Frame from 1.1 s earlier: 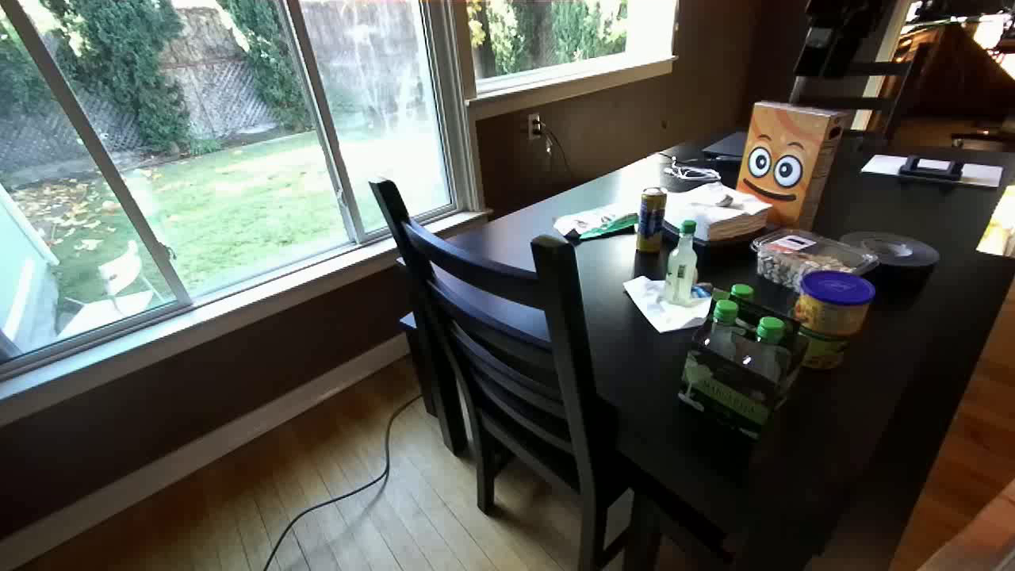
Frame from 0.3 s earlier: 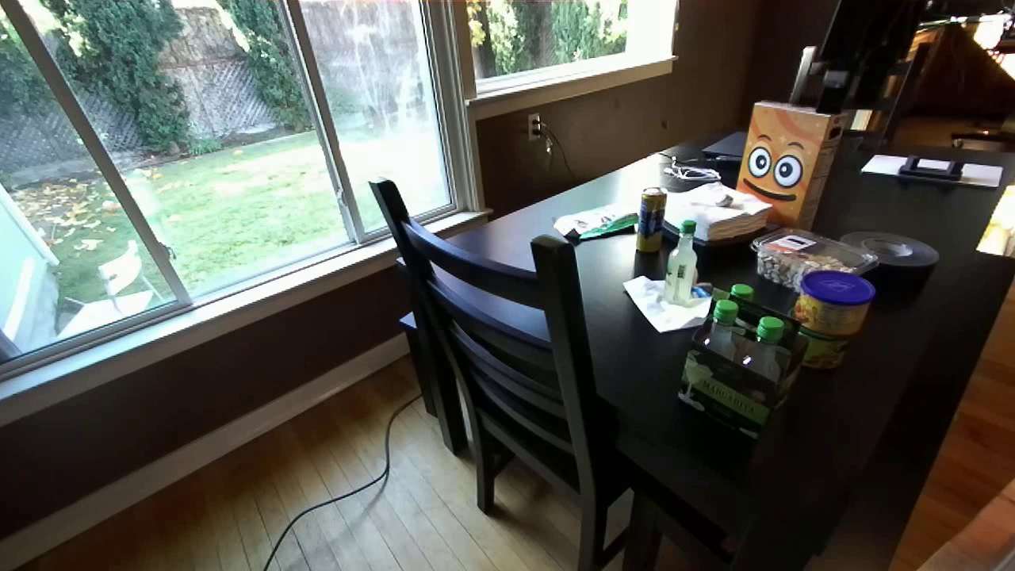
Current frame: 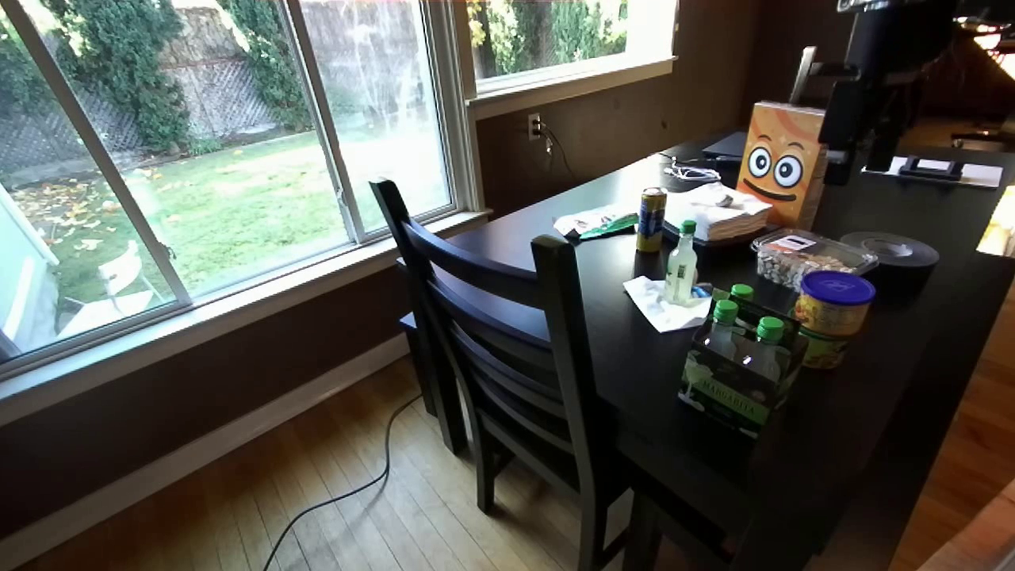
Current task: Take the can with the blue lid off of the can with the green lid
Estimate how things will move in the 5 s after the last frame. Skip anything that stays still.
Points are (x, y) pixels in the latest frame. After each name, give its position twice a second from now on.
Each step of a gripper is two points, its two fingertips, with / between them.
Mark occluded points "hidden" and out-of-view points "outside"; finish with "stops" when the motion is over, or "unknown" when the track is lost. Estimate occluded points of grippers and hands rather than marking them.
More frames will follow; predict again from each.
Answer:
can with blue lid: (833, 303) (833, 303) (833, 303) (833, 303) (833, 303) (833, 303) (833, 304) (837, 307) (845, 314) (854, 321) (851, 302)
can with green lid: (822, 338) (822, 338) (822, 338) (822, 338) (822, 338) (822, 338) (822, 339) (824, 342) (829, 348) (834, 356) (834, 355)
gripper: (877, 171)/(837, 184) (893, 224)/(838, 241) (881, 237)/(827, 254) (872, 245)/(824, 264) (854, 261)/(810, 279) (846, 271)/(801, 286) (845, 275)/(801, 289) (847, 282)/(802, 296) (856, 296)/(812, 309) (864, 304)/(820, 315) (865, 282)/(821, 292)

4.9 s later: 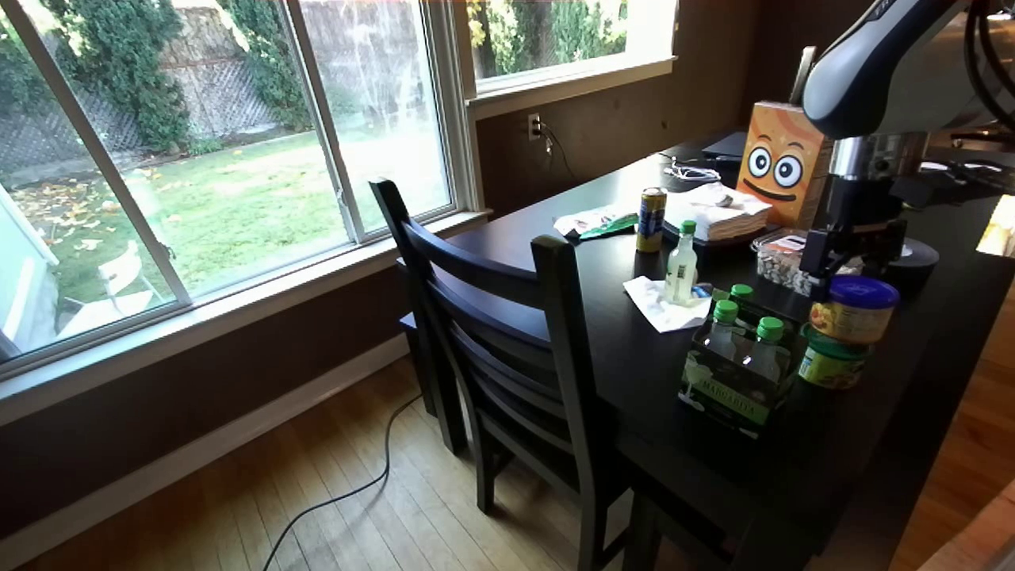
can with blue lid: (855, 309) (826, 256) (818, 246) (766, 220) (693, 182) (640, 186) (577, 219) (581, 227) (585, 247) (572, 268) (563, 284)
gripper: (865, 290)/(822, 300) (841, 234)/(796, 239) (832, 230)/(787, 234) (778, 206)/(739, 212) (705, 171)/(671, 178) (655, 174)/(617, 179) (595, 209)/(555, 212) (595, 214)/(555, 217) (605, 240)/(565, 243) (591, 263)/(551, 265) (584, 272)/(544, 273)

